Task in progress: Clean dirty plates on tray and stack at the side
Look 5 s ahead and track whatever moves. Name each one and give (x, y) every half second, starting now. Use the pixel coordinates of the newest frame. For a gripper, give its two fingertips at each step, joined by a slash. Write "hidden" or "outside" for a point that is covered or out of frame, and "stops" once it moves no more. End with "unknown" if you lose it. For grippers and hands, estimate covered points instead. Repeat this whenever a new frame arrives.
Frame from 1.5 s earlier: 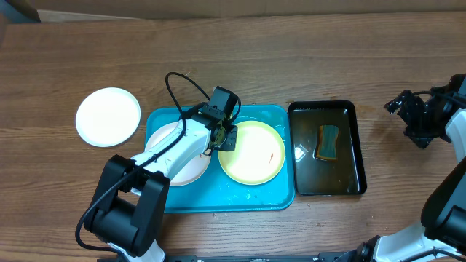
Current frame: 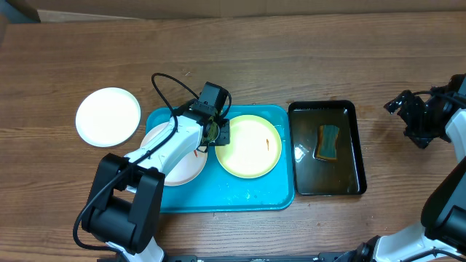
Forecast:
green and yellow sponge: (327, 143) (327, 143) (327, 143) (326, 145) (326, 152) (327, 156) (326, 154) (325, 151) (330, 153) (334, 147) (335, 151)
robot's left gripper: (212, 137)/(222, 136) (216, 135)/(221, 135) (216, 137)/(222, 136) (217, 139)/(222, 139) (217, 139)/(222, 139) (218, 139)/(222, 139) (217, 139)/(222, 139) (217, 139)/(223, 139) (219, 139)/(221, 139) (219, 145)/(222, 145) (220, 145)/(220, 145)
robot's right gripper: (385, 107)/(406, 131) (375, 105)/(392, 129) (347, 113)/(371, 128) (320, 143)/(341, 149) (323, 165)/(336, 168) (319, 149)/(338, 153) (321, 151)/(334, 154) (325, 145)/(332, 147) (332, 145)/(332, 145) (336, 138)/(336, 138) (336, 143)/(336, 143)

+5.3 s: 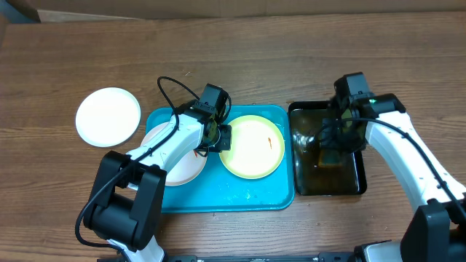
green and yellow sponge: (331, 153) (284, 143) (280, 147) (264, 149) (293, 144) (328, 145) (330, 154) stops
robot's right gripper: (329, 145)/(329, 145) (284, 133)/(284, 133) (279, 141)/(279, 141) (259, 144)/(259, 144) (262, 135)/(262, 135) (328, 134)/(328, 134) (324, 151)/(338, 151) (320, 143)/(345, 145) (320, 148)/(342, 150) (339, 99)/(373, 110) (391, 105)/(421, 126)

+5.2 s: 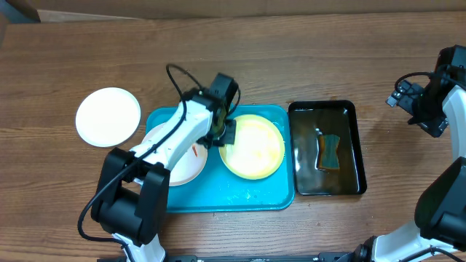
yellow plate: (252, 147) (250, 118) (279, 107) (315, 76) (328, 76) (292, 77) (222, 80) (144, 90) (106, 102) (108, 114) (108, 116)
robot's left gripper: (220, 141)/(221, 141) (218, 111)/(218, 111) (249, 94)/(249, 94) (288, 73)/(288, 74) (316, 68)/(316, 68) (305, 96)/(305, 96) (217, 84)/(217, 84) (99, 104)/(99, 104) (77, 124)/(77, 123) (69, 136)/(89, 110) (120, 136)/(131, 127)

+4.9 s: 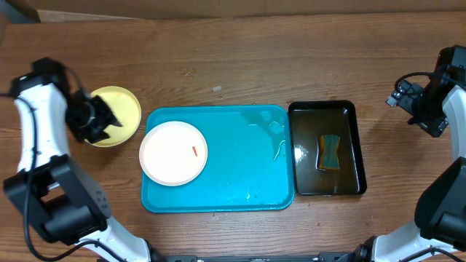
pinkish white plate: (173, 154) (173, 154) (173, 154) (184, 152) (216, 140) (228, 137) (229, 137) (231, 147) stops
robot's left gripper: (111, 136)/(121, 125) (130, 144)/(144, 138) (134, 158)/(147, 152) (146, 160)/(152, 157) (187, 158)/(189, 158) (200, 158)/(211, 158) (191, 148)/(203, 146) (198, 152)/(200, 152) (195, 150)/(205, 150) (197, 145)/(206, 144) (198, 145)/(205, 144)
robot's right gripper: (391, 105)/(421, 126) (391, 105)/(421, 126) (391, 105)/(421, 127) (391, 105)/(421, 126) (391, 105)/(421, 127) (391, 105)/(421, 126) (391, 105)/(421, 127) (391, 105)/(421, 126) (391, 105)/(421, 126) (393, 97)/(423, 119) (356, 123)/(374, 135)

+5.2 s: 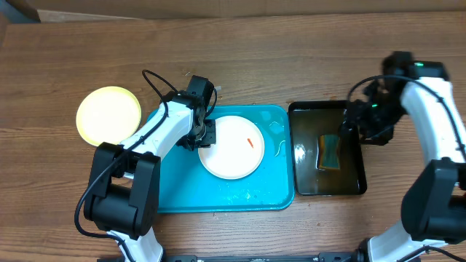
green and yellow sponge: (329, 152) (329, 152) (326, 155) (324, 157) (326, 155) (327, 154) (328, 154) (331, 158) (330, 146) (329, 144) (301, 138)
robot's right gripper: (339, 134)/(359, 142) (315, 154)/(339, 157) (321, 164)/(332, 166) (316, 155)/(336, 157) (317, 142)/(331, 144) (320, 147)/(335, 149) (326, 155)/(326, 155) (329, 149)/(329, 149) (328, 140)/(328, 140) (329, 140)/(329, 140) (305, 125)/(305, 125)

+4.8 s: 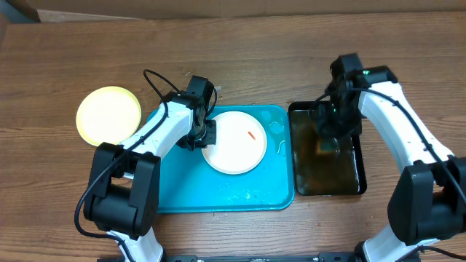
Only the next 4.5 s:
green and yellow sponge: (328, 140) (261, 133) (255, 134) (255, 141) (244, 149) (273, 132) (323, 147) (323, 151) (323, 151) (321, 155)
robot's right gripper: (324, 135)/(324, 135) (262, 130)/(262, 130) (258, 128)/(258, 128) (258, 136)/(258, 136) (238, 150)/(238, 150) (268, 130)/(268, 130) (320, 143)/(320, 143) (310, 150)/(334, 151) (309, 153)/(336, 154) (310, 161)/(335, 162)

